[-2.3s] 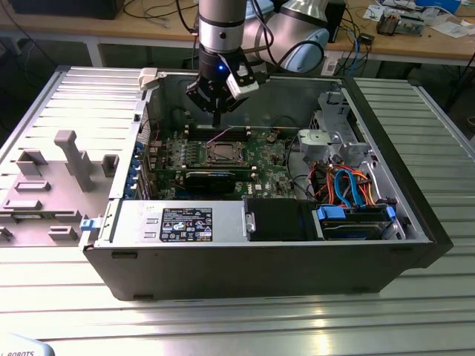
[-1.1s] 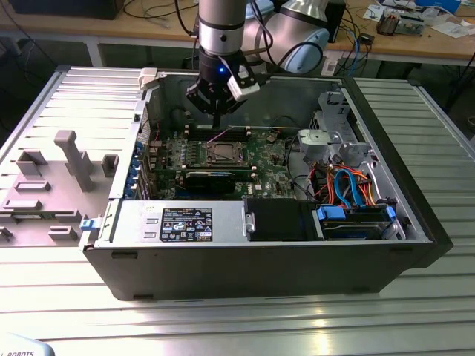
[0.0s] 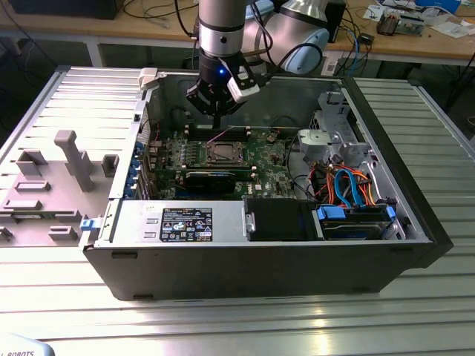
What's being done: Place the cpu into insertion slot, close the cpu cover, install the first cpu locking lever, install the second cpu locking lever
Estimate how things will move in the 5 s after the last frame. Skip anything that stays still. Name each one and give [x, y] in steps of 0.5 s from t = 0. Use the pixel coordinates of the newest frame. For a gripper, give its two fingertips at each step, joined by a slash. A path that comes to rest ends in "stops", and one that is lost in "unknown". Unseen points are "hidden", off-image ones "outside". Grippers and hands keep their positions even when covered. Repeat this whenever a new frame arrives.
gripper: [217, 128]/[217, 128] [217, 129]/[217, 129] [217, 131]/[216, 131] [217, 132]/[216, 132] [218, 134]/[217, 134] [220, 135]/[219, 135] [222, 137]/[222, 137] [225, 140]/[225, 140] [227, 141]/[227, 141] [228, 139]/[228, 139] [228, 134]/[228, 134]

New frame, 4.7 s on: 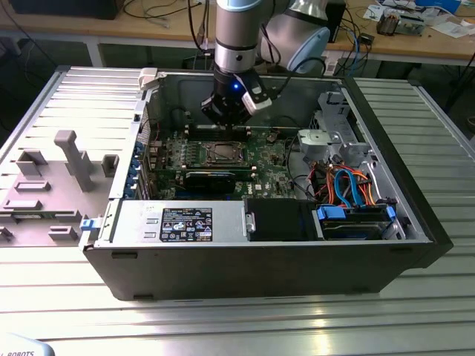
gripper: [228, 137]/[228, 137] [228, 135]/[228, 136] [229, 144]/[229, 144] [229, 148]/[229, 148] [230, 139]/[230, 139] [230, 139]/[230, 139] [230, 140]/[230, 140] [230, 147]/[230, 147] [230, 152]/[229, 152] [227, 154]/[226, 154] [218, 159]/[217, 159]

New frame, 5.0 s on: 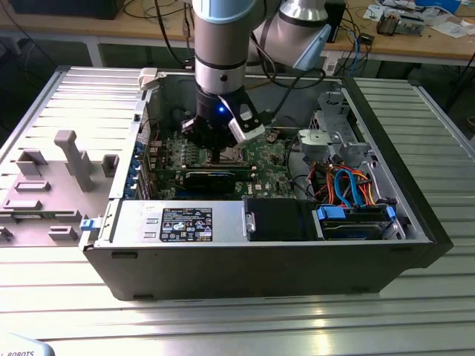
gripper: [218, 159]/[217, 159] [213, 160]/[212, 160] [211, 161]/[211, 161] [211, 156]/[211, 156] [211, 154]/[211, 154] [212, 154]/[212, 154] [213, 154]/[212, 154] [208, 160]/[208, 160] [205, 164]/[204, 164] stops

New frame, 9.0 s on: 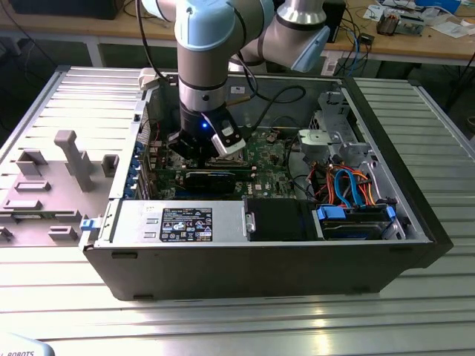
gripper: [202, 168]/[202, 168] [202, 163]/[202, 163] [202, 152]/[202, 152] [206, 151]/[206, 151] [214, 151]/[214, 151] [215, 153]/[214, 153] [208, 158]/[208, 158] [205, 163]/[204, 163] stops

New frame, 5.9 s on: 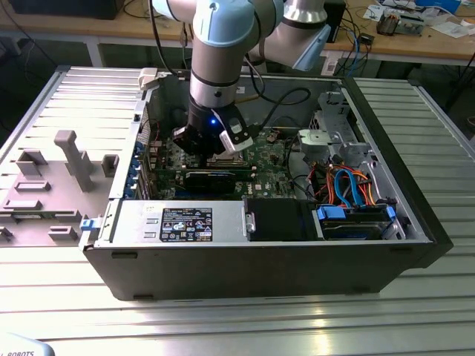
gripper: [204, 164]/[204, 164] [204, 164]/[204, 164] [204, 164]/[204, 164] [204, 164]/[204, 164] [204, 161]/[204, 161] [209, 160]/[208, 160] [219, 157]/[219, 157] [227, 153]/[227, 153] [228, 154]/[227, 154] [228, 146]/[228, 146] [229, 143]/[228, 143]

